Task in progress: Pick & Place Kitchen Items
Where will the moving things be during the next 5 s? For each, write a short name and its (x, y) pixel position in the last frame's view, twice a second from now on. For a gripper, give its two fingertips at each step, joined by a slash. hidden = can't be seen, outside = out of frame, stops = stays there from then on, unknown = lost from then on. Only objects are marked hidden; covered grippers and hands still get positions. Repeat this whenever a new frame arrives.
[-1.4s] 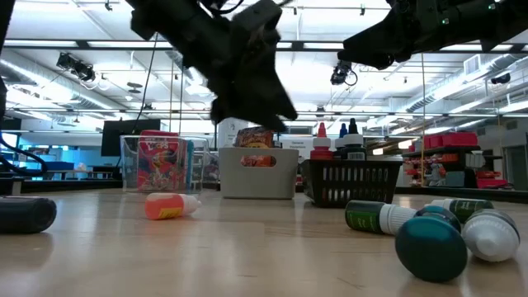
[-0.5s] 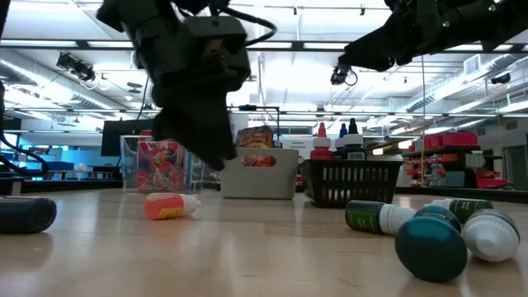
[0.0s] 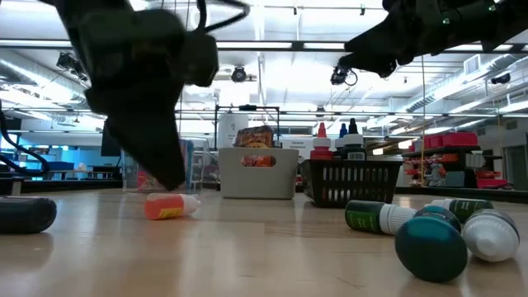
orange bottle with white cap: (172, 206) (127, 204) (83, 202) (38, 200) (21, 199) (17, 199) (18, 200) (15, 200) (10, 199) (77, 175) (252, 117)
robot's left gripper: (174, 185)/(179, 179) (170, 217)/(179, 220) (136, 195)/(137, 195) (88, 200)/(80, 206) (50, 173)/(22, 178) (60, 165)/outside (57, 193)/outside (53, 203)/outside (27, 218)/outside (154, 163)/(143, 171) (316, 88)/(318, 86)

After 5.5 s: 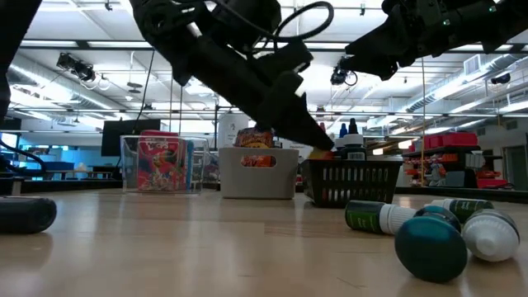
orange bottle with white cap: (322, 153) (332, 193) stops
dark green bottle with white cap: (460, 211) (460, 211) (460, 211) (460, 211) (460, 211) (460, 211) (460, 211) (461, 211) (410, 168) (355, 142) (346, 161)
robot's left gripper: (329, 143)/(332, 143) (330, 131)/(337, 128) (260, 25)/(262, 18) (231, 75)/(231, 73) (232, 66)/(231, 63) (234, 62)/(232, 58) (234, 62)/(232, 59) (234, 63)/(231, 60) stops
robot's right gripper: (344, 51)/(339, 66) (343, 48)/(338, 63) (338, 46)/(334, 65) outside/(320, 18) outside/(410, 48) (468, 145)/(485, 161) (455, 204)/(467, 207) (443, 221)/(452, 218) (407, 188)/(413, 191) (331, 125)/(338, 126) (328, 147)/(338, 148)

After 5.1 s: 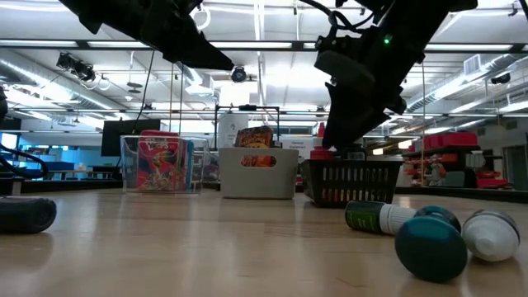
orange bottle with white cap: (332, 193) (337, 194) (339, 195) (340, 195) (340, 195) (340, 195) (341, 194) (343, 194) (345, 194) stops
green-labelled bottle with white cap: (384, 218) (384, 218) (384, 218) (387, 217) (391, 216) (392, 215) (369, 188) (341, 153) (345, 159) (350, 165) hidden
robot's right gripper: (326, 146)/(338, 147) (298, 99)/(310, 115) (314, 115)/(325, 139) (346, 193)/(353, 202) (387, 218)/(389, 219) (400, 227)/(393, 222) (346, 194)/(347, 196) (328, 155)/(332, 152) (330, 169)/(332, 165) (333, 166)/(337, 162) (344, 93)/(345, 108)

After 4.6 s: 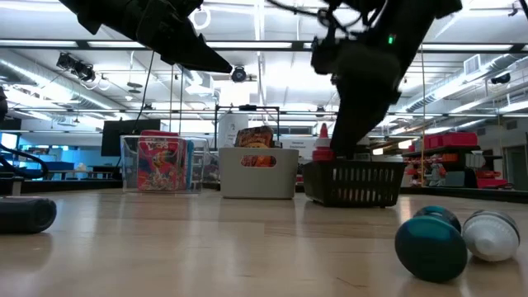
slim blue bottle: (431, 243) (431, 243) (431, 243) (431, 243) (431, 243) (431, 243) (431, 243) (431, 243) (377, 238) (260, 224) (223, 220)
purple bottle with white cap: (491, 235) (491, 235) (491, 235) (491, 235) (491, 235) (491, 235) (491, 235) (485, 235) (440, 229) (360, 217) (340, 213)
slim dark bottle with red cap: hidden hidden hidden hidden hidden hidden hidden hidden (472, 220) (360, 167) (338, 148)
robot's left gripper: (231, 69)/(227, 66) (231, 69)/(227, 66) (233, 64)/(230, 59) (236, 57)/(234, 52) (239, 49)/(238, 43) (241, 45)/(239, 39) (241, 45)/(239, 39) (241, 45)/(239, 39) (241, 45)/(239, 39) (240, 46)/(239, 40) (239, 51)/(236, 47)
robot's right gripper: (334, 153)/(338, 154) (362, 83)/(353, 101) outside/(474, 102) outside outside outside outside outside (511, 215)/(468, 205) (381, 158)/(366, 151) (364, 155)/(361, 150)

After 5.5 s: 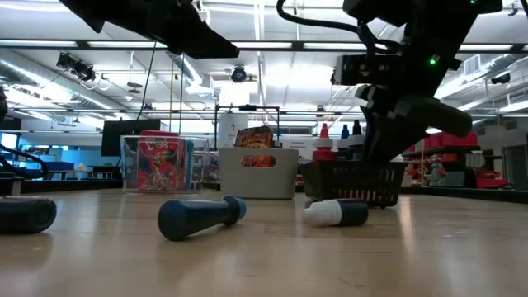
slim blue bottle: (201, 217) (207, 218) (213, 218) stops
slim dark bottle with red cap: (363, 168) (358, 167) (353, 166) (350, 165) hidden hidden hidden hidden hidden hidden hidden
robot's left gripper: (238, 53)/(235, 49) (238, 53)/(235, 49) (238, 54)/(235, 50) (238, 53)/(235, 49) (237, 55)/(235, 51) (237, 56)/(235, 50) (233, 64)/(231, 57) (232, 67)/(229, 61) stops
robot's right gripper: (369, 171)/(365, 166) (368, 176)/(365, 172) (360, 176)/(356, 170) (334, 117)/(328, 123) (410, 79)/(374, 90) outside/(363, 29) outside/(502, 56) outside outside outside outside

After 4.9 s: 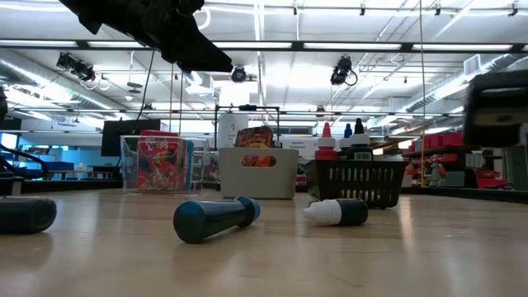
purple bottle with white cap: (337, 213) (337, 213) (337, 213) (337, 213) (337, 213) (337, 213) (337, 213) (340, 213) (337, 210) (322, 207) (304, 212)
dark bottle with white cap: hidden hidden (333, 111) (341, 143) hidden hidden hidden hidden hidden hidden hidden
robot's left gripper: (232, 68)/(230, 62) (232, 67)/(229, 63) (228, 75)/(224, 71) (221, 85)/(217, 82) (223, 83)/(218, 80) (221, 85)/(217, 82) (220, 87)/(216, 83) (223, 83)/(218, 80) (223, 83)/(218, 80) (223, 83)/(218, 80) (227, 76)/(223, 73)
robot's right gripper: outside (431, 175)/(408, 171) (328, 111)/(325, 110) (342, 152)/(339, 151) (325, 137)/(319, 137) (328, 70)/(311, 86) (334, 146)/(313, 152) (353, 224)/(330, 221) (341, 222)/(326, 220) (303, 171)/(294, 176) (287, 87)/(287, 87)

